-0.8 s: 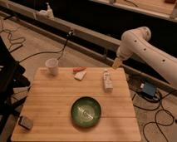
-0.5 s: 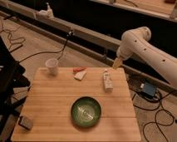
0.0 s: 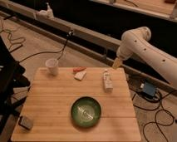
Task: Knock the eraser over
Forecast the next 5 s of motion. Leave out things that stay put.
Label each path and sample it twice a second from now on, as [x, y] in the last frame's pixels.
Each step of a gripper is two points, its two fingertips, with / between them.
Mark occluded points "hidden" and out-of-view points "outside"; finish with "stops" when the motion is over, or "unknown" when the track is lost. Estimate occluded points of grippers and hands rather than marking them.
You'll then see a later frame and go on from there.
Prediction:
robot's right gripper: [115, 68]/[122, 54] [115, 68]/[122, 54] [115, 68]/[121, 54] [117, 64]/[119, 59] [103, 66]/[103, 65] [86, 75]/[87, 74] [68, 88]/[68, 87] [67, 89]/[67, 88] [64, 92]/[64, 91] [53, 96]/[53, 95] [44, 102]/[44, 101]

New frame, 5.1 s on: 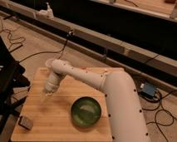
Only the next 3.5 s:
grey and black eraser: [26, 123] [26, 123] [26, 123] [26, 123] [26, 123] [26, 123] [28, 124] [43, 129]
robot's right gripper: [42, 103]/[42, 102] [31, 104]/[31, 103] [26, 107]/[26, 106] [25, 109]/[24, 109] [17, 114]/[16, 113] [11, 120]/[10, 119] [17, 122]/[17, 121] [30, 120]/[30, 118]

